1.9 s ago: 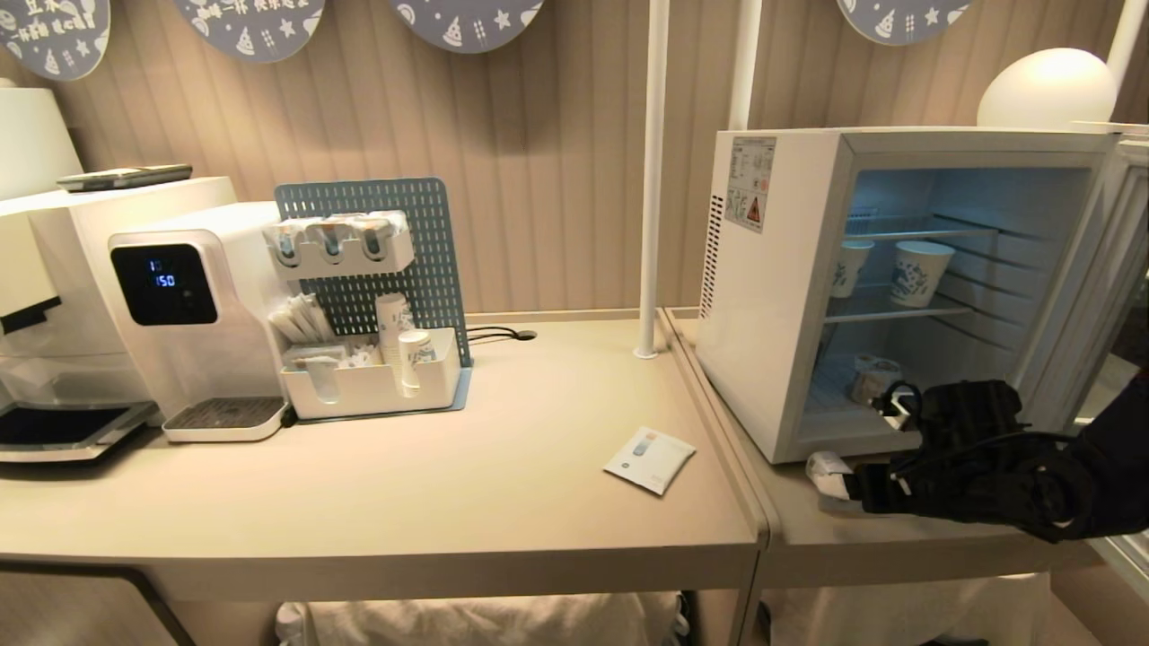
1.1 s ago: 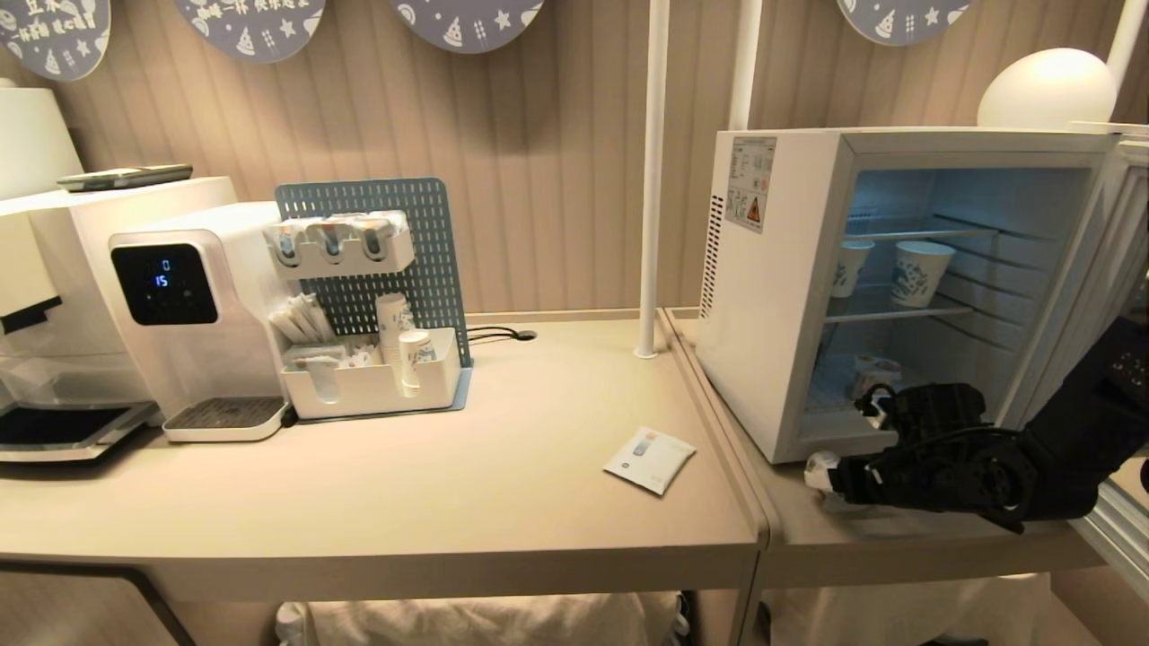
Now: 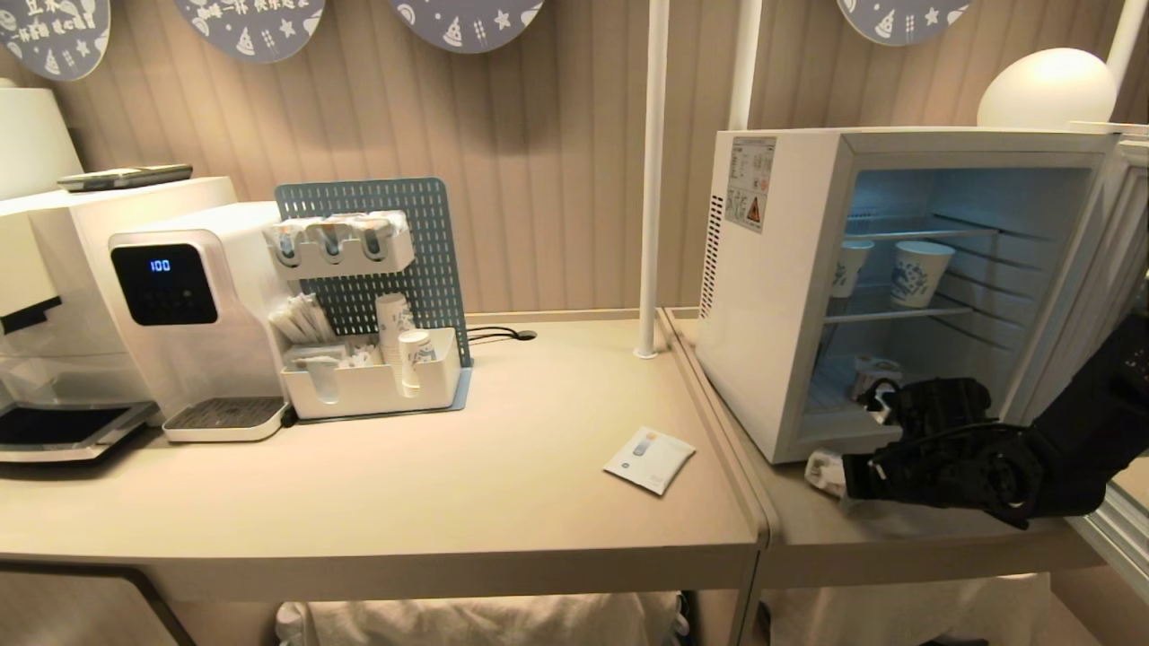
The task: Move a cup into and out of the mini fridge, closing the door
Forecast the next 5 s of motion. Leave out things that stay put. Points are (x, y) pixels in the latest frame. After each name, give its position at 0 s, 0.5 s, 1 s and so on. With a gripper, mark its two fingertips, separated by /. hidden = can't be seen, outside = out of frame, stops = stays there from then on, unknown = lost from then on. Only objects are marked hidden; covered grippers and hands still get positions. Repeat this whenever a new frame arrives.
small white yogurt cup: (835, 477) (836, 466) (843, 443) (856, 410) (867, 385) (869, 381) (859, 388) (857, 388) (859, 389) (866, 390) (877, 392)
robot's right gripper: (825, 474)/(862, 474) (852, 457)/(853, 457) (864, 441)/(866, 440) (879, 389)/(881, 389) (882, 351)/(884, 351) (869, 353)/(870, 352) (833, 372)/(835, 372) (827, 376)/(829, 376) (827, 378)/(829, 378) (818, 381)/(839, 377) (810, 379)/(858, 370)

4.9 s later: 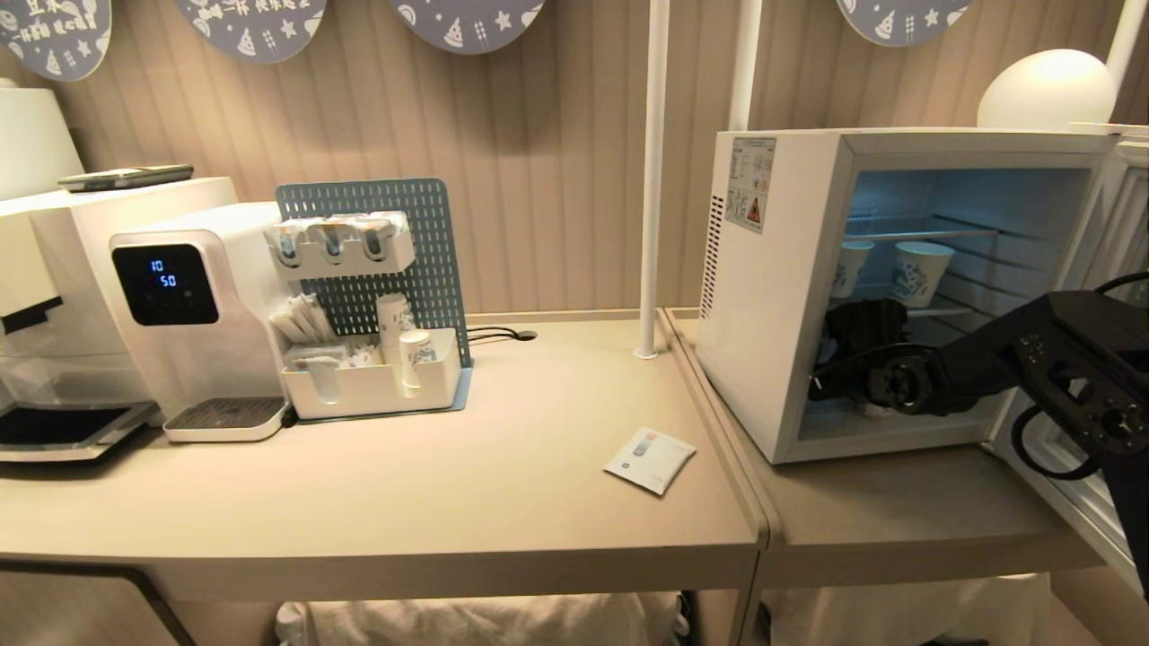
small white yogurt cup: (876, 391) (884, 395) (887, 397) (887, 397) (887, 397) (887, 397) (887, 397) (887, 397) (887, 397) (873, 384) (844, 372)
white-framed glass mini fridge door: (1109, 359) (1109, 359) (1109, 359) (1109, 359) (1109, 359) (1109, 359) (1109, 359) (1109, 359) (1109, 359) (1103, 356) (1083, 350)
robot's right gripper: (809, 380)/(855, 370) (809, 376)/(867, 366) (812, 376)/(879, 365) (826, 373)/(901, 362) (853, 371)/(930, 363) (978, 373)/(982, 373) outside outside stops

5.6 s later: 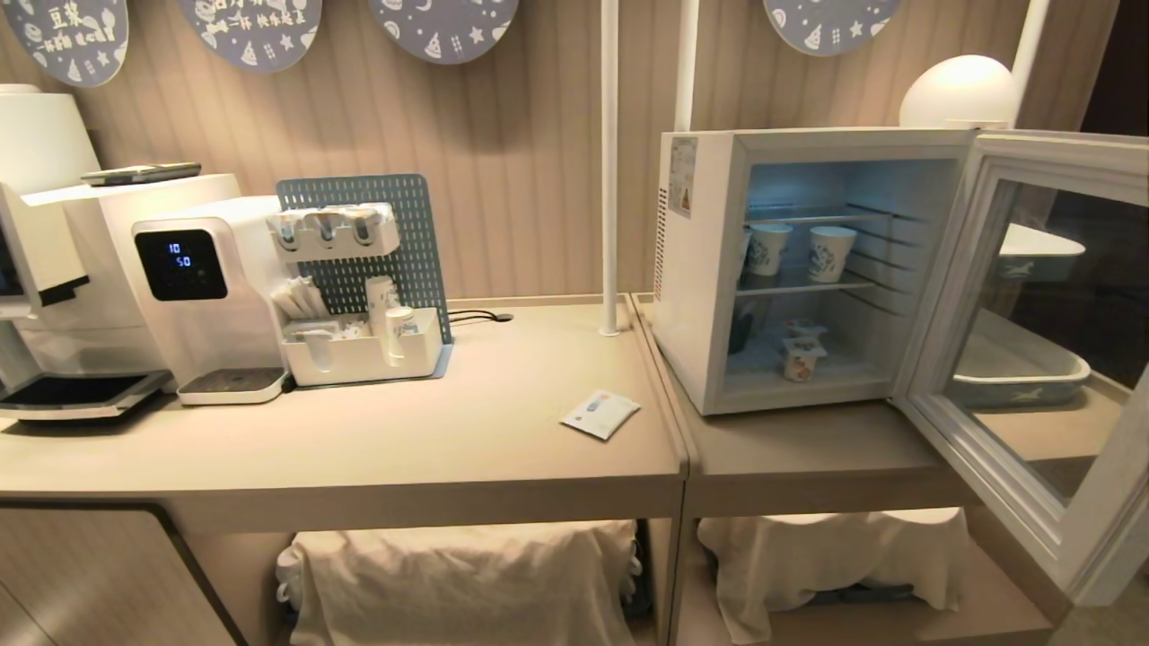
small white yogurt cup: (802, 359) (747, 361) (702, 361) (659, 362) (627, 362) (627, 362) (627, 362) hidden hidden (627, 362) (627, 362)
white-framed glass mini fridge door: (1052, 341) (1002, 341) (943, 342) (884, 344) (841, 344) (845, 343) (828, 340) (755, 330) (683, 315) (646, 292) (644, 280)
robot's right gripper: outside outside outside outside outside outside (903, 391)/(905, 392) (802, 392)/(803, 393) (692, 271)/(693, 272) (643, 286)/(645, 286) (707, 297)/(709, 297)

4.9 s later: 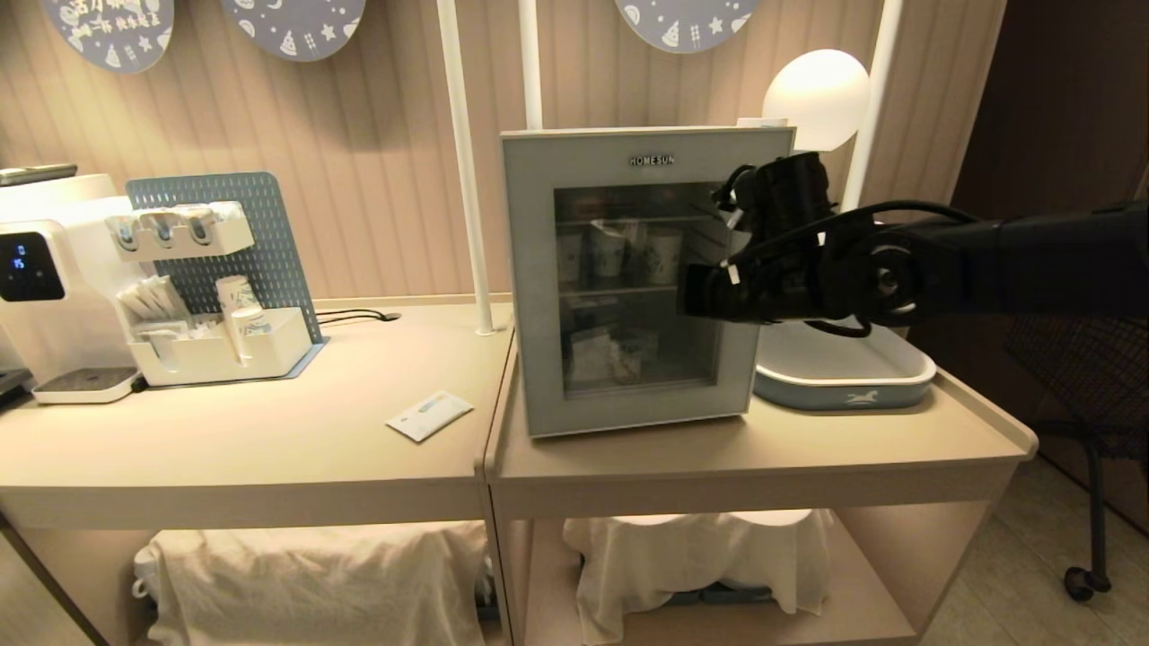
robot's right gripper: (683, 299)/(685, 299) (784, 286)/(786, 286) (1140, 277)/(1144, 278) outside stops

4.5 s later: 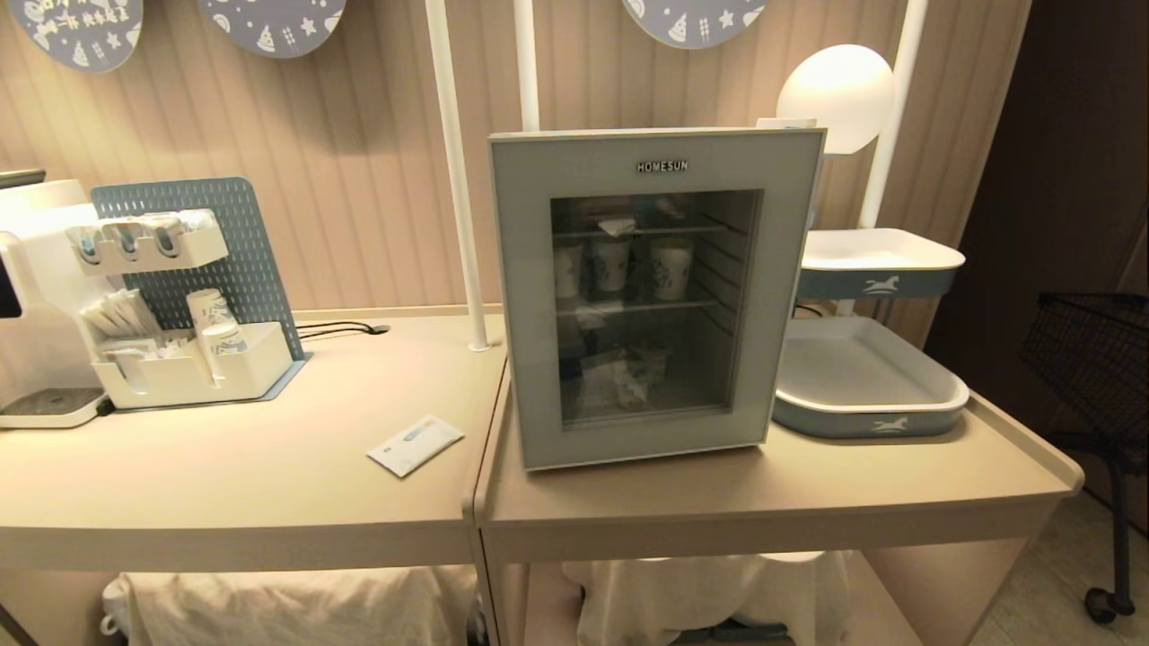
white-framed glass mini fridge door: (653, 298) (653, 298) (649, 298) (638, 298) (627, 298) stops
robot's left gripper: outside outside outside outside outside outside outside (250, 283)/(289, 276) (390, 340)/(403, 334) (454, 345)/(483, 349) (482, 352)/(514, 352)

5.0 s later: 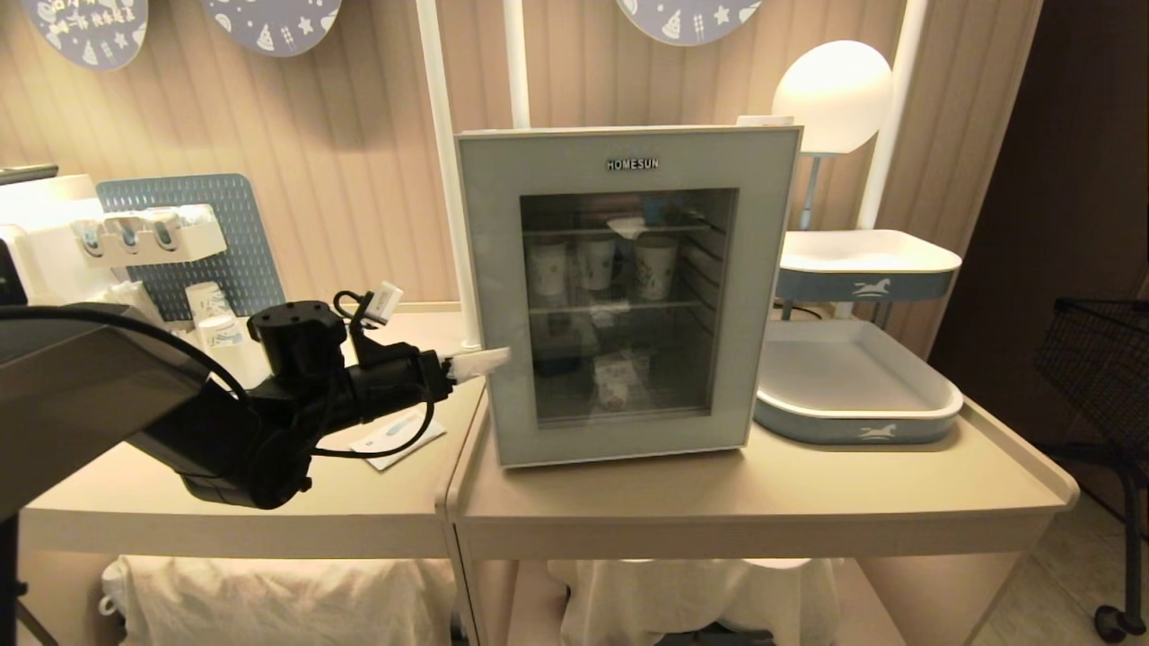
white-framed glass mini fridge door: (627, 298) (627, 298) (628, 300) (630, 303) (632, 305) (644, 336) (701, 358) (770, 376) (813, 388) (821, 387) (908, 386)
robot's left gripper: (482, 352)/(514, 352) (471, 351)/(509, 350) (478, 340)/(520, 336) (501, 347)/(546, 344) (504, 362)/(547, 361) (521, 384)/(566, 402) (466, 442)/(503, 457) (555, 520)/(557, 523) (643, 541)/(646, 544) (757, 516)/(760, 518) (798, 558)/(802, 562)

